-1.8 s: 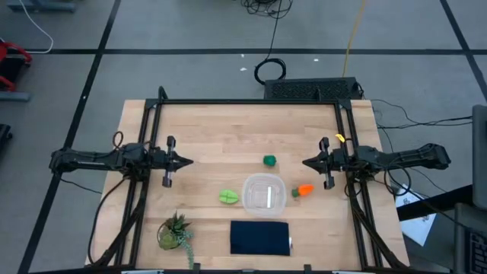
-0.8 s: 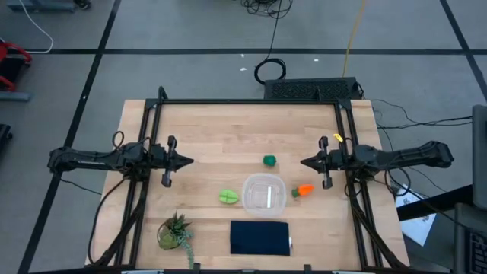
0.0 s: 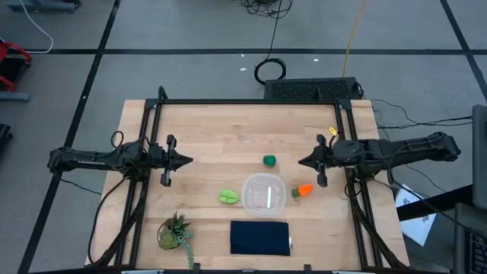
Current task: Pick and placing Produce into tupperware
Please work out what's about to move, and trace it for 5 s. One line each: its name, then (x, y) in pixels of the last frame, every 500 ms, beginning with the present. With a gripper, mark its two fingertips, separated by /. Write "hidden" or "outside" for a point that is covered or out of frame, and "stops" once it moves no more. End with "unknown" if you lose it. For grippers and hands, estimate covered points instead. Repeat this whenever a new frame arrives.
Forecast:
orange toy carrot: (303, 190) (303, 190) (303, 190) (303, 190) (303, 190) (303, 190) (303, 190) (302, 191) (299, 190) (294, 186) (288, 183)
robot's right gripper: (299, 162)/(299, 162) (302, 172)/(302, 165) (304, 190)/(301, 174) (305, 193)/(302, 177) (303, 195)/(301, 180) (303, 198)/(299, 182) (302, 199)/(298, 187) (301, 196)/(298, 189) (298, 197)/(296, 190) (291, 195)/(289, 188) (286, 187)/(285, 179)

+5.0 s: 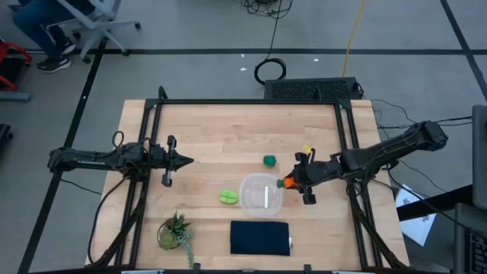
orange toy carrot: (288, 183) (285, 170) (286, 167) (280, 172) (273, 178) (268, 183) (268, 183) (266, 188) stops
robot's right gripper: (286, 187)/(285, 179) (285, 174)/(284, 166) (285, 172)/(284, 164) (271, 178)/(270, 170) (269, 183)/(268, 175) (270, 187)/(269, 179) (269, 186)/(268, 179) (267, 193)/(266, 186) (261, 194)/(261, 187) stops

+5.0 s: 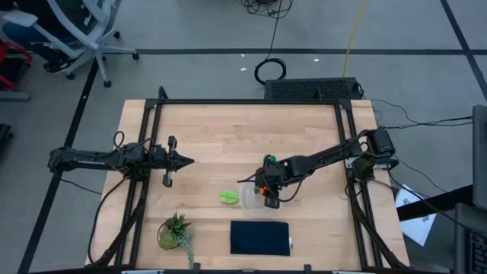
robot's right gripper: (263, 194)/(264, 187) (264, 194)/(264, 187) (264, 195)/(264, 187) (263, 195)/(264, 186) (263, 186)/(263, 178) (266, 170)/(266, 170) (291, 151)/(291, 151) (303, 151)/(303, 151) (303, 162)/(303, 162) (308, 169)/(308, 169) (309, 175)/(309, 175)

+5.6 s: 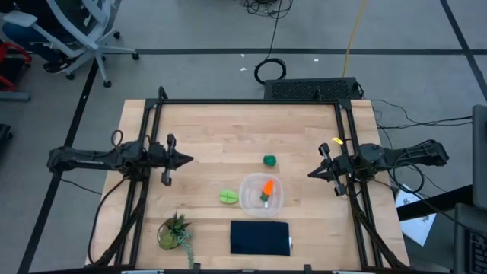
robot's left gripper: (193, 158)/(193, 159) (204, 153)/(204, 153) (226, 164)/(226, 164) (233, 171)/(233, 171) (228, 177)/(228, 177) (227, 184)/(227, 184) (226, 182)/(226, 182) (225, 178)/(225, 179) (225, 176)/(224, 189) (228, 173)/(226, 191) (230, 178)/(228, 195)

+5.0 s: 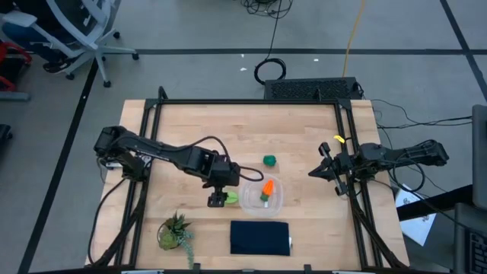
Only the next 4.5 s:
light green toy lettuce: (228, 196) (228, 196) (228, 196) (228, 197) (228, 198) (229, 198) (229, 197) (235, 193) (242, 190) (248, 186)
robot's left gripper: (230, 178)/(228, 195) (230, 185)/(227, 201) (231, 187)/(228, 203) (230, 188)/(227, 203) (231, 192)/(227, 207) (232, 192)/(228, 207) (232, 194)/(229, 204) (234, 186)/(231, 197) (239, 178)/(235, 190) (252, 181)/(249, 193)

